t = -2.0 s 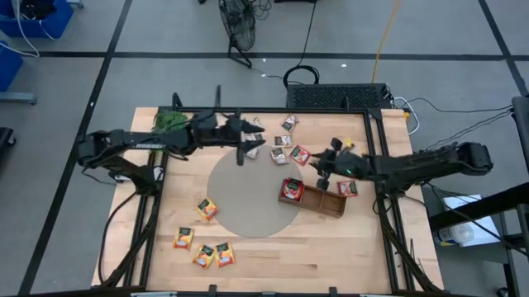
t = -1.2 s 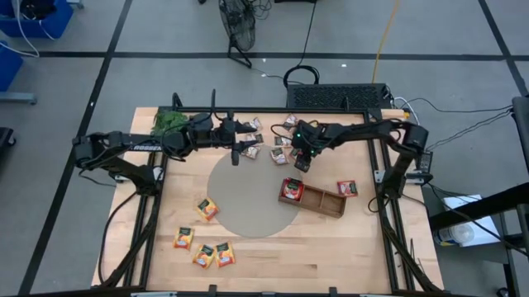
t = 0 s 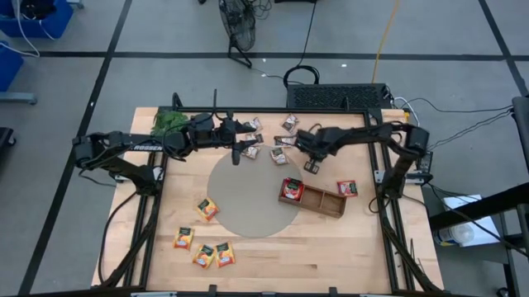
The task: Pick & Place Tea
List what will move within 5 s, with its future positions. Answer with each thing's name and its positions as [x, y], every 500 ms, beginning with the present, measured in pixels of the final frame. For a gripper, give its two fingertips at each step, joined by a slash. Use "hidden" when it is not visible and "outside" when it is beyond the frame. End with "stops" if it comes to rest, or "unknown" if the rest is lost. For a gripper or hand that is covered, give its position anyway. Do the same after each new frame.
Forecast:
red tea packet: hidden [301, 147] [295, 146] [292, 146] [290, 142] [288, 137] hidden hidden hidden hidden hidden
robot's left gripper: [257, 130]/[259, 140] [260, 132]/[263, 141] [284, 140]/[288, 146] [286, 140]/[290, 147] [289, 144]/[289, 145] [283, 157]/[283, 157] [286, 201]/[286, 201] [292, 192]/[292, 193] [292, 195]/[291, 195] [294, 186]/[294, 188] [295, 182]/[293, 188]
robot's right gripper: [323, 157]/[323, 157] [302, 149]/[302, 149] [295, 150]/[295, 150] [291, 150]/[291, 150] [291, 150]/[291, 150] [294, 164]/[297, 160] [312, 154]/[315, 149] stops

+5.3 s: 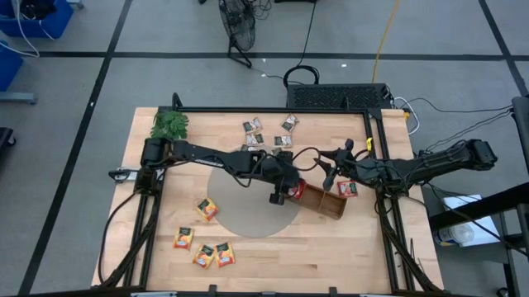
yellow tea packet: [207, 209] [207, 209] [207, 209] [208, 210] [211, 212] [210, 218] stops
white tea packet: [279, 156] [279, 156] [279, 156] [279, 156] [276, 157] [271, 159] stops
white tea packet: [250, 151] [250, 151] [250, 151] [250, 152] [245, 154] [241, 157] stops
robot's left gripper: [298, 177]/[296, 185] [290, 190]/[290, 191] [292, 191]/[292, 191] [293, 193]/[293, 193] [289, 195]/[289, 195] [289, 194]/[289, 195] [297, 196]/[297, 197] [293, 196]/[293, 197] [296, 196]/[295, 198] [297, 193]/[297, 193] [290, 197]/[290, 198]

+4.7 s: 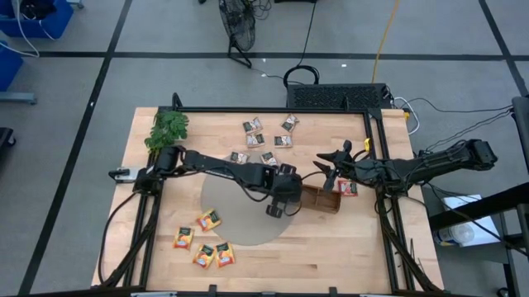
red tea packet: [347, 188] [347, 188] [347, 188] [347, 188] [347, 188] [347, 188] [347, 188] hidden hidden hidden [350, 174]
wooden compartment box: [308, 196] [308, 196] [305, 186] [306, 191] [303, 192] [303, 193] [303, 193] [298, 193] [295, 193] [305, 192] [305, 191]
robot's left gripper: [291, 193]/[291, 193] [289, 198]/[289, 198] [287, 188]/[287, 188] [287, 196]/[287, 196] [291, 192]/[291, 194] [294, 191]/[294, 193] [300, 180]/[300, 182] [300, 176]/[300, 179] [299, 176]/[299, 179] stops
robot's right gripper: [313, 160]/[316, 154] [313, 160]/[316, 155] [313, 160]/[316, 155] [313, 160]/[316, 155] [313, 160]/[316, 155] [315, 165]/[318, 159] [338, 181]/[346, 174] [341, 194]/[349, 187] [353, 199]/[359, 195] [355, 188]/[356, 187] [342, 185]/[343, 184]

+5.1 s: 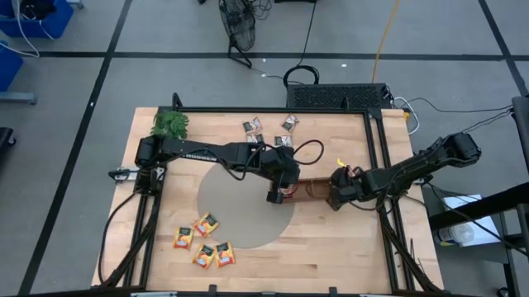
red tea packet: [350, 174] [352, 172] hidden hidden hidden [317, 158] [308, 156] [308, 154] [307, 153] [307, 153] hidden
robot's left gripper: [297, 179]/[296, 182] [297, 179]/[296, 182] [297, 179]/[296, 182] [297, 179]/[296, 182] [297, 178]/[296, 181] [301, 170]/[300, 173] [303, 156]/[304, 158] [301, 150]/[303, 154] [303, 148]/[310, 158] [306, 152]/[307, 153] [293, 155]/[293, 156]
robot's right gripper: [336, 188]/[336, 187] [335, 185]/[336, 184] [340, 185]/[351, 177] [351, 185]/[356, 183] [343, 176]/[343, 176] [310, 164]/[310, 164] [303, 160]/[303, 160] [306, 156]/[306, 156] [304, 154]/[304, 154] [303, 156]/[304, 155] [297, 177]/[300, 169]

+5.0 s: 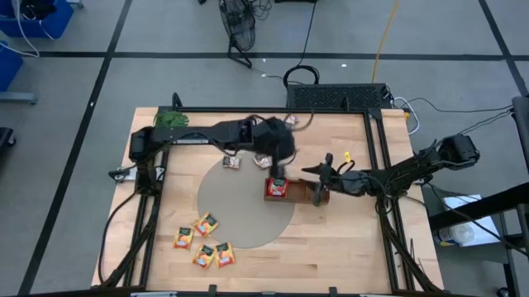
robot's left gripper: [293, 155]/[293, 156] [278, 199]/[278, 199] [278, 189]/[278, 189] [275, 194]/[275, 194] [275, 195]/[274, 196] [275, 192]/[274, 196] [276, 188]/[274, 194] [281, 179]/[279, 186] [278, 150]/[277, 159] [244, 144]/[245, 152] [228, 150]/[229, 157]
robot's right gripper: [297, 177]/[300, 169] [311, 173]/[313, 162] [318, 173]/[320, 164] stops

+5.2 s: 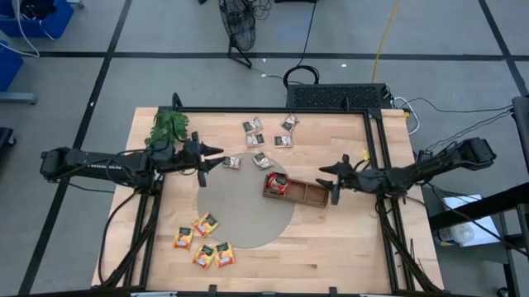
white tea packet: [289, 123] [289, 123] [289, 123] [289, 123] [288, 124] [286, 125] [286, 129] [290, 147] [295, 165] [298, 175] hidden
robot's right gripper: [315, 178]/[317, 169] [294, 173]/[297, 162] [296, 133]/[300, 124] [289, 117]/[294, 112] [290, 122]/[295, 118] [287, 122]/[292, 118] [289, 128]/[293, 123] [290, 123]/[290, 123] [293, 146]/[293, 146] [304, 180]/[304, 180] [305, 180]/[305, 180]

